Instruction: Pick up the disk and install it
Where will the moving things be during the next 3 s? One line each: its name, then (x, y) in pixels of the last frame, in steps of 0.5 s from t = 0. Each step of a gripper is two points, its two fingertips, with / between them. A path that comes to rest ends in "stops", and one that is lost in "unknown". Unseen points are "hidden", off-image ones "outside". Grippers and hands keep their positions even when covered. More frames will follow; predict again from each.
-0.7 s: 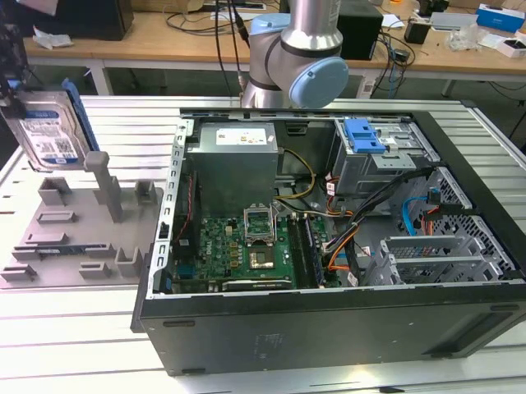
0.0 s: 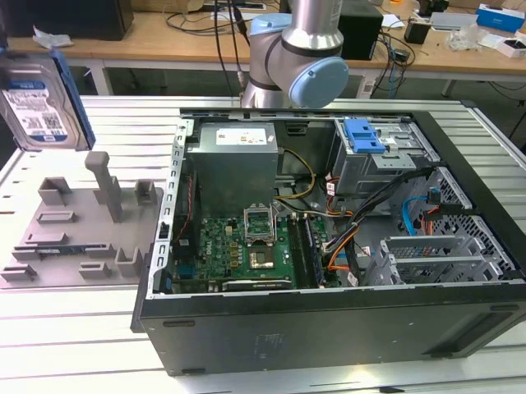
hard disk in blue caddy: (40, 103) (27, 71) (17, 48) (11, 35) (13, 37) (24, 46) (35, 54)
gripper: (8, 75)/outside outside outside outside outside outside outside

